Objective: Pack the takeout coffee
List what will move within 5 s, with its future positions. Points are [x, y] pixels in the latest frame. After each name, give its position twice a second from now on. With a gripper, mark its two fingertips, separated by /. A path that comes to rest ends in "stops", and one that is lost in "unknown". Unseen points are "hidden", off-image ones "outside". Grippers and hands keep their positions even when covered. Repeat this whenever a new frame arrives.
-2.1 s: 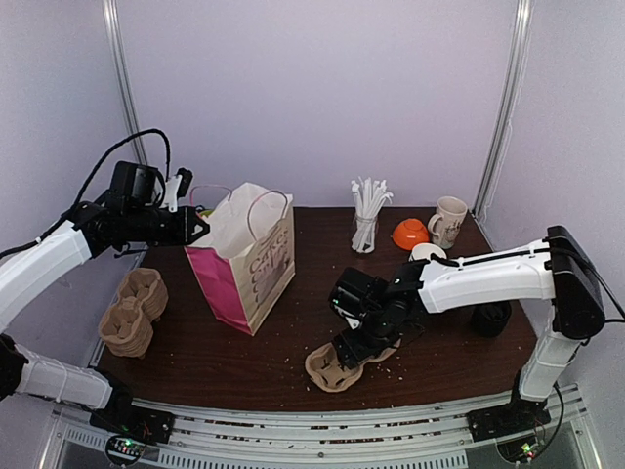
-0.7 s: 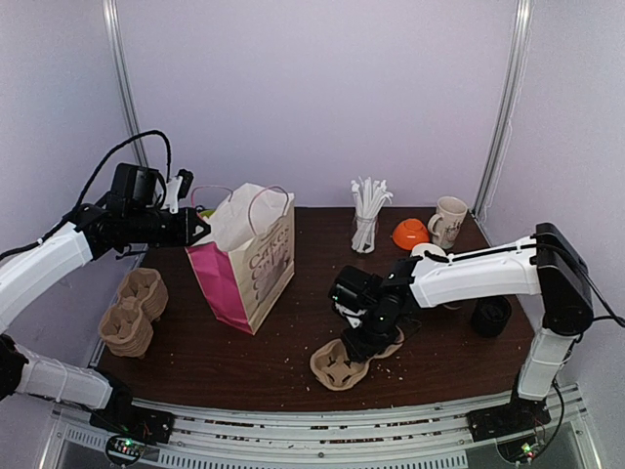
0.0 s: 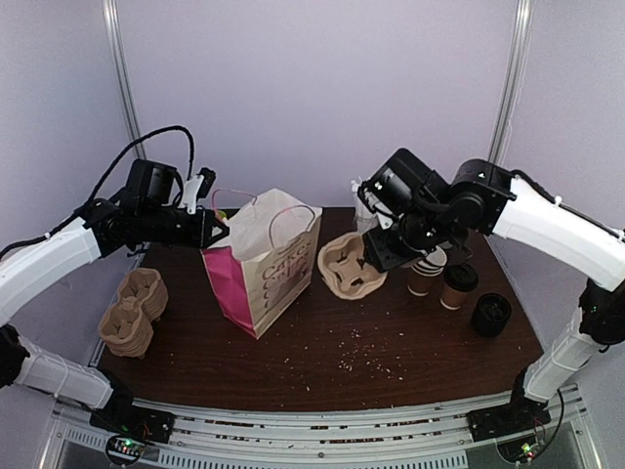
pink and cream paper bag: [263, 263] [281, 274] [298, 282] [307, 285] [310, 285] [309, 284] [306, 282] [299, 279] stops
brown pulp cup carrier: [366, 258] [367, 212] [360, 180] [347, 175] [354, 171] [336, 187] [308, 212] [297, 234] [291, 243] [284, 239] [293, 246]
robot's left gripper: [227, 232]/[228, 232] [242, 243]/[243, 243] [264, 246]/[265, 247] [277, 248]/[277, 248] [277, 248]/[277, 248] [275, 246]/[275, 246] [273, 244]/[274, 244] stops
robot's right gripper: [368, 256]/[388, 248] [385, 180]/[406, 173] [364, 181]/[385, 174] [348, 174]/[369, 167] [364, 160]/[386, 154] [331, 194]/[352, 186] [307, 220]/[326, 212] [295, 240]/[314, 233] [288, 245]/[305, 239] [284, 234]/[301, 229] [287, 250]/[302, 246]

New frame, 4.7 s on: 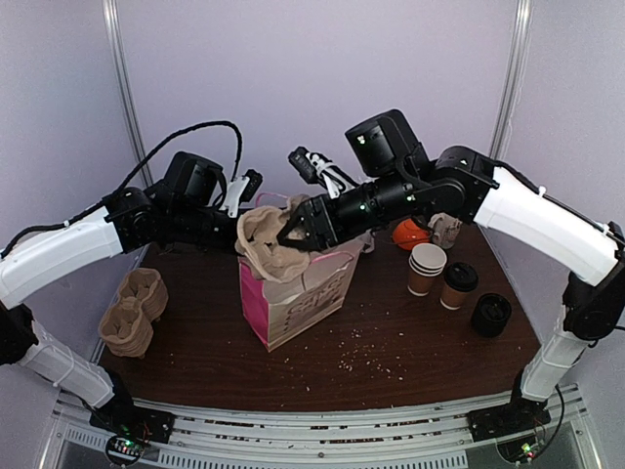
brown pulp cup carrier: [281, 238] [298, 248] [305, 248] [303, 251] [305, 254] [309, 261] [312, 261] stops
robot's left gripper: [270, 242]/[270, 242] [268, 242]/[269, 242] [269, 244]/[270, 244] [270, 244]/[271, 244] [277, 241]/[277, 241] [282, 238]/[287, 238] [273, 228]/[302, 230] [260, 193]/[288, 220] [289, 194]/[302, 220] [305, 199]/[306, 200] [305, 203]/[306, 203]
robot's right gripper: [279, 239]/[296, 235] [297, 254]/[312, 251] [309, 250]/[324, 247] [304, 253]/[321, 248] [307, 252]/[324, 246] [310, 266]/[326, 260] [315, 261]/[332, 255] stops

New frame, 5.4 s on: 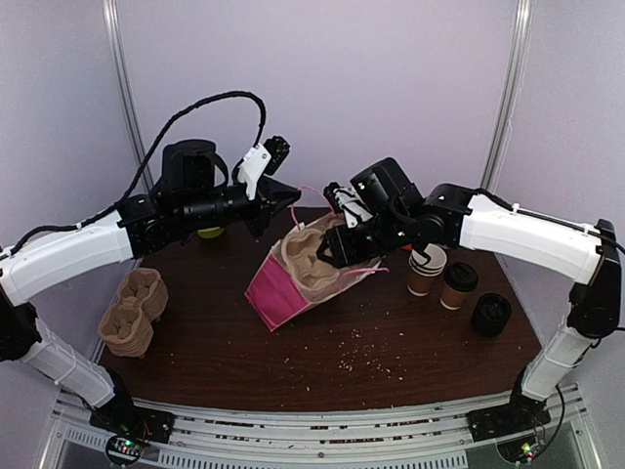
pink and cream paper bag: [308, 270] [308, 264] [308, 264] [310, 262] [314, 256] [310, 256] [304, 258] [307, 279] [305, 280] [303, 285] [311, 288]
brown pulp cup carrier: [319, 254] [322, 250] [324, 255] [326, 255] [329, 247] [339, 241] [350, 235] [348, 237] [342, 244] [334, 256] [337, 259]
robot's left gripper: [298, 195]/[298, 195] [301, 180]/[302, 180] [300, 182]/[301, 182] [305, 184]/[306, 184] [305, 189]/[306, 189] [307, 191]/[308, 191] [309, 190]/[309, 190] [314, 190]/[314, 190] [316, 185]/[316, 185] [320, 188]/[321, 188] [320, 198]/[320, 198]
robot's right gripper: [320, 254]/[336, 249] [323, 251]/[339, 247] [324, 254]/[339, 249] [328, 261]/[343, 254] [333, 245]/[349, 239] [341, 234]/[357, 230] [352, 231]/[369, 228] [350, 231]/[366, 227] [344, 237]/[359, 227] [336, 242]/[351, 232] [334, 263]/[349, 254]

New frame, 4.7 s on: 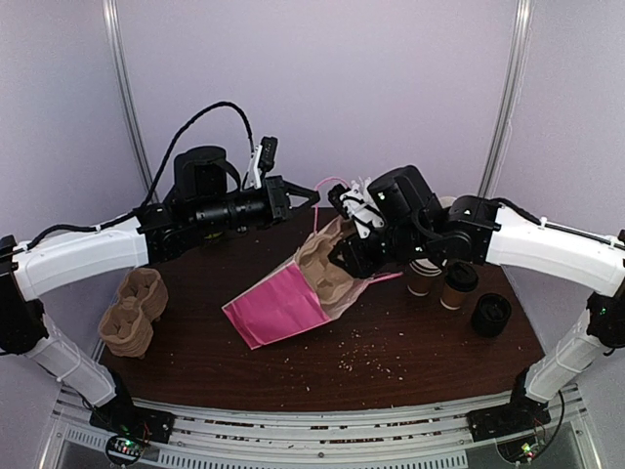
pink and cream paper bag: [302, 287] [317, 288] [325, 288] [302, 287] [290, 278] [282, 278] [280, 277] [289, 273] [299, 269] [330, 270] [347, 283]
brown pulp cup carrier: [330, 261] [341, 257] [347, 257] [328, 267] [310, 261] [303, 259] [301, 256] [310, 251] [320, 246] [353, 229] [363, 228]
robot's left gripper: [317, 198]/[318, 197] [327, 191]/[328, 191] [325, 224]/[325, 224] [298, 227]/[307, 218] [274, 212]/[301, 207] [238, 217]/[270, 225] [247, 242]/[261, 248] [254, 248]/[257, 249] [266, 246]/[267, 246] [304, 239]/[304, 239] [318, 252]/[318, 251]
robot's right gripper: [330, 258]/[345, 248] [340, 247]/[355, 237] [349, 260]/[364, 250] [329, 268]/[344, 259] [312, 261]/[327, 252] [303, 257]/[318, 249] [300, 256]/[315, 247] [300, 256]/[315, 248] [312, 251]/[328, 242] [365, 209]/[383, 201] [367, 227]/[383, 219]

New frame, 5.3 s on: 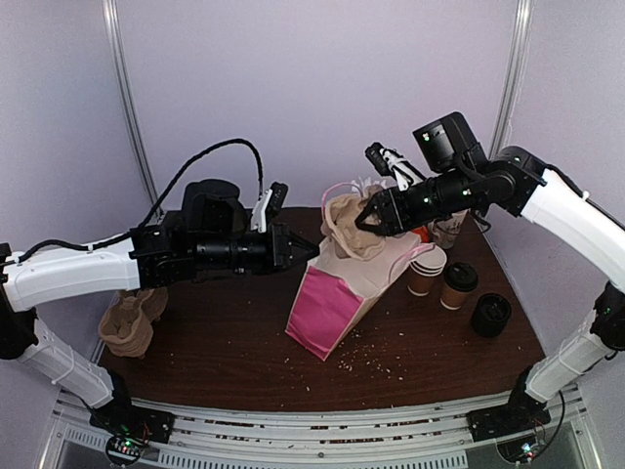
pink and cream paper bag: [350, 283] [345, 284] [344, 285] [344, 285] [344, 285] [346, 283] [344, 282] [343, 281] [342, 280] [338, 277] [335, 277]
brown pulp cup carrier: [356, 224] [352, 221] [352, 220] [354, 230] [355, 244] [355, 254] [354, 255] [353, 256] [353, 257] [349, 260] [343, 261]
robot's left gripper: [317, 252]/[317, 252] [310, 246]/[311, 246] [309, 248]/[310, 247] [310, 249]/[310, 248] [312, 251]/[312, 251] [312, 252]/[312, 252] [310, 249]/[311, 249] [308, 247]/[308, 247] [299, 245]/[312, 242] [289, 208]/[318, 217] [297, 199]/[324, 224]
robot's right gripper: [358, 223]/[372, 219] [356, 229]/[365, 229] [351, 225]/[357, 227] [354, 229]/[359, 230] [353, 248]/[362, 248] [357, 253]/[367, 251] [357, 259]/[369, 252] [356, 259]/[369, 252] [355, 260]/[368, 254] [353, 261]/[366, 255] [348, 262]/[362, 256]

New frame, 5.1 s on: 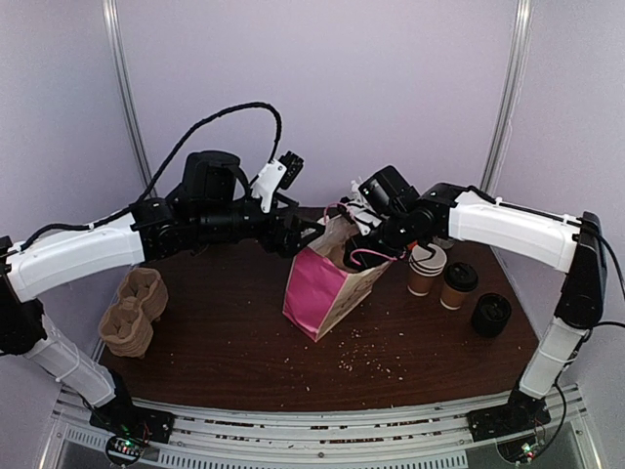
pink and cream paper bag: [334, 277] [327, 272] [326, 271] [326, 271] [326, 269] [330, 263] [333, 261] [331, 261] stops
brown pulp cup carrier: [342, 262] [333, 263] [331, 262] [332, 263] [333, 261] [336, 252] [339, 248] [343, 246] [344, 249] stops
robot's left gripper: [296, 206]/[323, 231] [294, 214]/[318, 233] [293, 184]/[319, 209] [323, 194]/[326, 199] [311, 192]/[311, 192] [312, 190]/[313, 190] [313, 201]/[313, 201] [311, 196]/[311, 197] [317, 189]/[317, 189] stops
robot's right gripper: [346, 263]/[360, 256] [335, 261]/[350, 254] [334, 260]/[349, 254] [334, 261]/[349, 255] [337, 260]/[352, 254] [338, 251]/[352, 246] [342, 247]/[358, 242] [345, 243]/[360, 238] [346, 249]/[359, 243] [342, 259]/[354, 251] [343, 260]/[355, 251]

